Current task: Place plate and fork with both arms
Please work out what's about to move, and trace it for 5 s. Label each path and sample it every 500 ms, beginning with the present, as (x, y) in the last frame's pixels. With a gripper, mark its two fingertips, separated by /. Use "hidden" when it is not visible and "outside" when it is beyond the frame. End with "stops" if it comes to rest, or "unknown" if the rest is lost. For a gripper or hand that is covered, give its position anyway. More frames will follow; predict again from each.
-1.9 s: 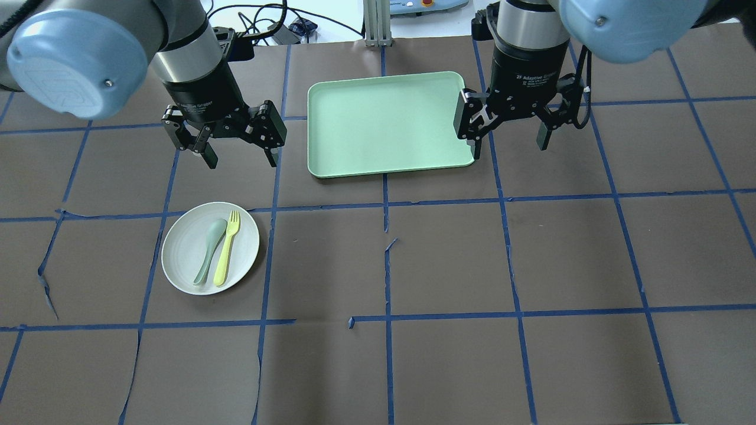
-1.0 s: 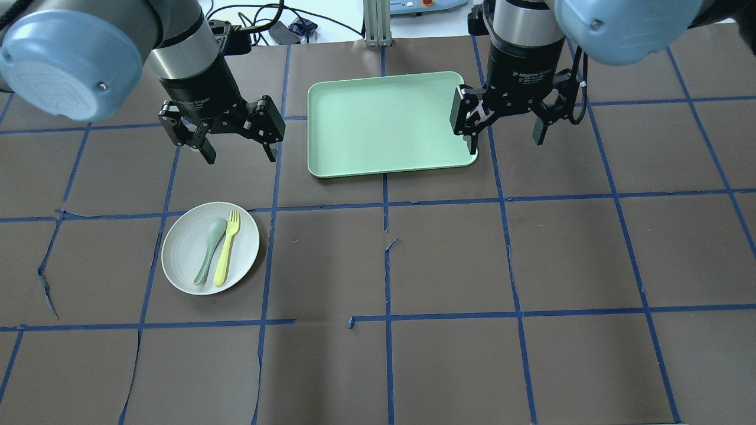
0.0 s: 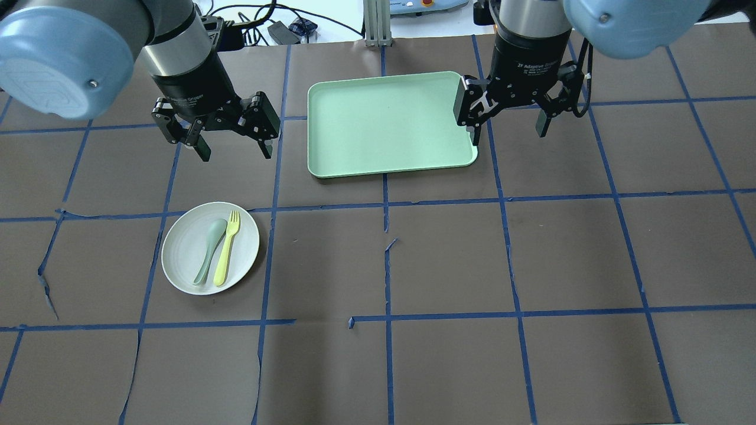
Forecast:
white round plate: (210, 248) (210, 248) (210, 248) (210, 248) (210, 248) (210, 248) (210, 248) (207, 245) (204, 222) (242, 187) (291, 150)
yellow plastic fork: (227, 248) (227, 248) (227, 248) (227, 248) (227, 248) (227, 248) (227, 248) (225, 245) (221, 224) (257, 189) (304, 151)
pale green spoon: (210, 250) (210, 250) (210, 250) (210, 250) (210, 250) (210, 250) (210, 250) (208, 247) (203, 227) (240, 193) (289, 156)
robot's left gripper: (212, 158)/(268, 155) (216, 162)/(272, 160) (201, 159)/(257, 157) (139, 180)/(188, 176) (129, 220)/(169, 220) (146, 238)/(179, 239) (157, 247)/(183, 247) (168, 246)/(173, 246) (159, 221)/(162, 221) (165, 199)/(167, 199) (220, 146)/(222, 145)

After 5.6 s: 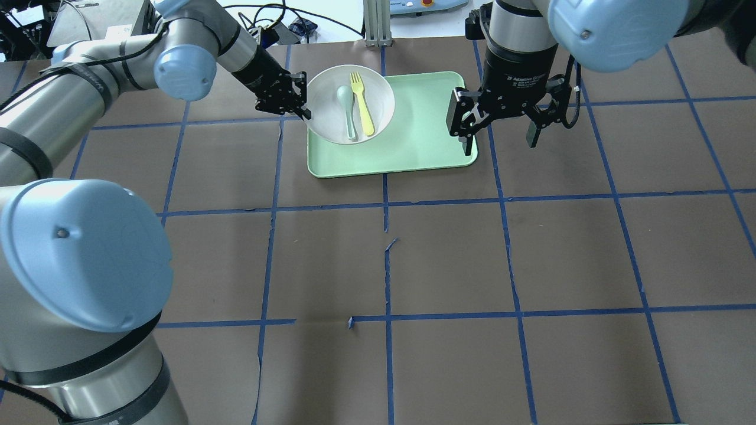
white round plate: (350, 104) (378, 116) (389, 122) stops
yellow plastic fork: (361, 104) (390, 117) (401, 122) stops
pale green spoon: (347, 111) (376, 123) (386, 128) stops
robot's left gripper: (305, 117)/(307, 116) (339, 127)/(341, 127) (349, 132)/(351, 131) (335, 128)/(355, 120) (266, 123)/(307, 117) (188, 120)/(241, 123) (145, 127)/(203, 127) (146, 134)/(203, 133) (147, 140)/(204, 139) stops
robot's right gripper: (470, 150)/(528, 143) (468, 152)/(527, 145) (468, 154)/(526, 147) (463, 136)/(519, 130) (449, 111)/(500, 105) (437, 109)/(474, 105) (414, 120)/(440, 118) (406, 116)/(430, 113) (403, 124)/(422, 121) (400, 130)/(416, 127) (400, 134)/(415, 131)

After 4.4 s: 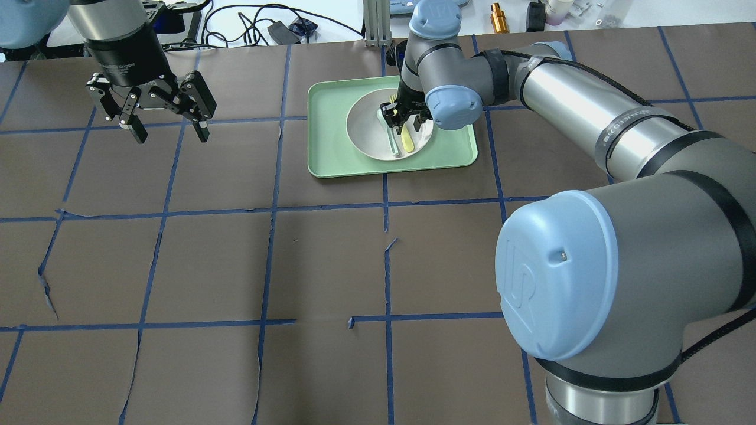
yellow plastic fork: (402, 124) (402, 124) (403, 122) (405, 111) (420, 111) (435, 112) (446, 113) stops
robot's left gripper: (147, 141)/(205, 140) (149, 145)/(206, 143) (149, 145)/(206, 144) (149, 144)/(206, 143) (150, 144)/(206, 143) (154, 147)/(211, 145) (155, 148)/(211, 146) (155, 146)/(212, 145) (173, 142)/(228, 137) (201, 140)/(257, 136) (198, 134)/(255, 130)
robot's right gripper: (401, 129)/(417, 126) (399, 134)/(416, 131) (403, 133)/(411, 132) (404, 121)/(412, 120) (432, 106)/(440, 105) (446, 116)/(454, 116) (442, 120)/(457, 120) (451, 111)/(492, 110) (477, 98)/(528, 94) (480, 107)/(538, 103) (481, 120)/(539, 116)

